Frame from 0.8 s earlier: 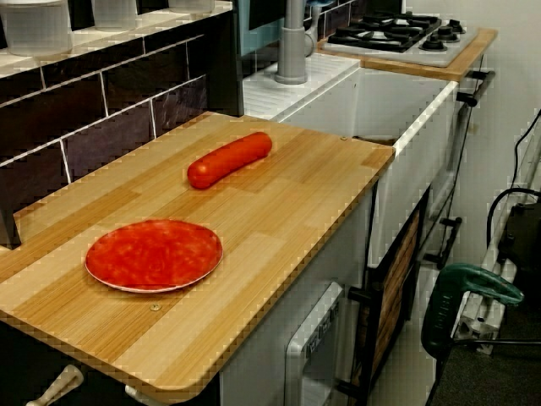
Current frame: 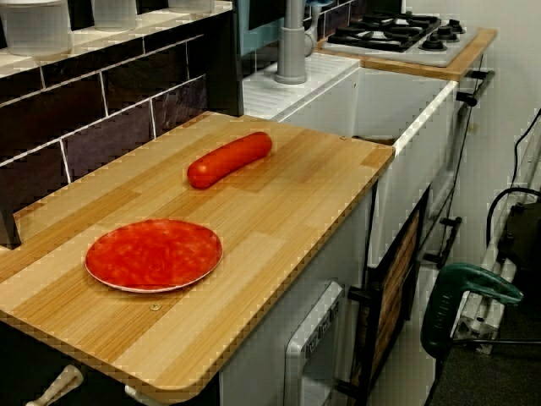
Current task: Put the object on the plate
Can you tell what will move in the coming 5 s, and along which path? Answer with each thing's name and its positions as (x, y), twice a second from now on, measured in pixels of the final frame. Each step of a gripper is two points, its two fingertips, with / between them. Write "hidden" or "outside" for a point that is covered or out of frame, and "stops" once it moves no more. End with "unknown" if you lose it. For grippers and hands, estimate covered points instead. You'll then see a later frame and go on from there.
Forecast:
red toy sausage: (229, 158) (229, 158) (229, 158) (229, 158) (229, 158) (229, 158) (229, 158) (232, 160) (236, 162) (241, 165) (226, 154)
black robot gripper: outside outside (223, 67)/(286, 77) (223, 80)/(283, 90) (222, 103)/(280, 112) (224, 112)/(280, 120) (227, 121)/(281, 129) (227, 134)/(277, 141) (225, 151)/(271, 156) (224, 167)/(266, 170) (204, 165)/(246, 166)

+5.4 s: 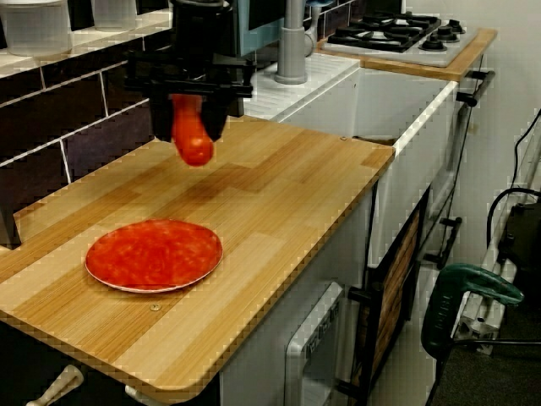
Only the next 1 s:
red toy sausage: (191, 128) (168, 175) (145, 223)
black robot gripper: (165, 140)/(213, 140) (143, 181)/(200, 177) (122, 221)/(188, 215)

